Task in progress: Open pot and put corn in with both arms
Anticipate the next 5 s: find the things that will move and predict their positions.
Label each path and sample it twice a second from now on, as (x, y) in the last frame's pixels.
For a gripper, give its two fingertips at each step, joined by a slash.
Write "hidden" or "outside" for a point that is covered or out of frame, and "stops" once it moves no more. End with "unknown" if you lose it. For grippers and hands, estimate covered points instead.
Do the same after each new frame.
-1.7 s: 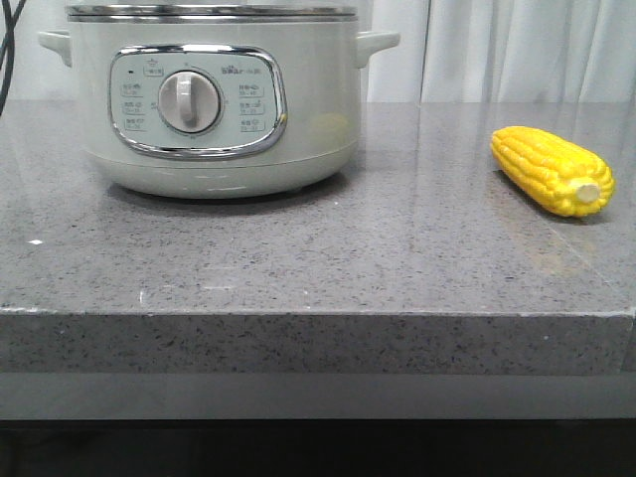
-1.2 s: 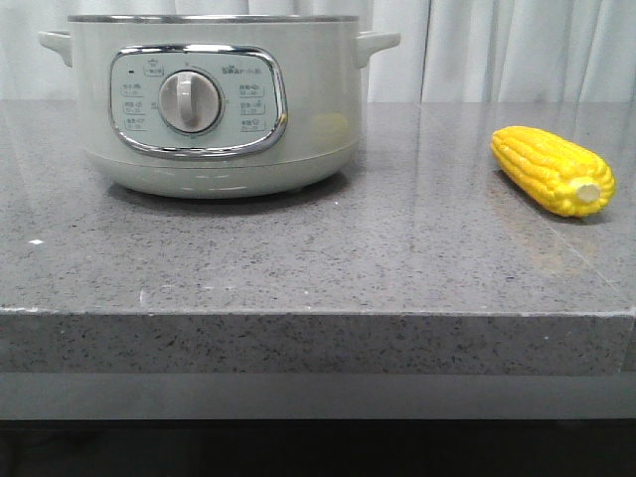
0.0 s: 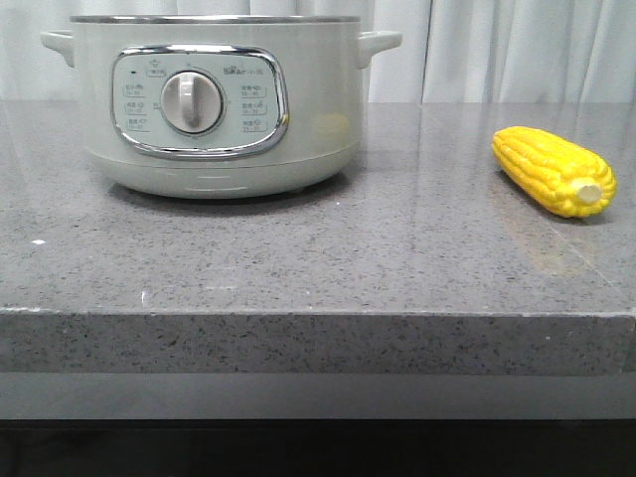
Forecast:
yellow corn cob: (553, 171) (553, 171) (553, 171) (557, 158) (562, 140) hidden hidden hidden (255, 11) (248, 20) hidden
robot's right gripper: outside (611, 59)/outside (538, 133)/(606, 142) (526, 166)/(577, 175) (547, 100)/(597, 109) outside outside outside (247, 20)/(285, 26) (240, 21)/(291, 28) outside

